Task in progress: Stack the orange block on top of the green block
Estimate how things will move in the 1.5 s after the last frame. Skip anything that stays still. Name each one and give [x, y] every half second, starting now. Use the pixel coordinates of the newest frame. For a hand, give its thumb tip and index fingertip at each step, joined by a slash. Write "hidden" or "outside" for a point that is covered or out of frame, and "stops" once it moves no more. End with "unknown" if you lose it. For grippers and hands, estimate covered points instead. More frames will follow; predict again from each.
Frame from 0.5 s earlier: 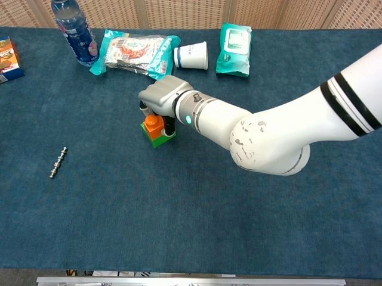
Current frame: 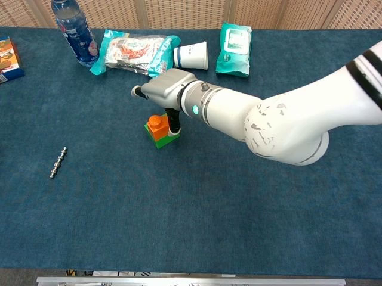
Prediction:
five-fingered robot hand: [173, 133]/[134, 92] [193, 100]/[163, 51] [281, 76]/[266, 16] outside

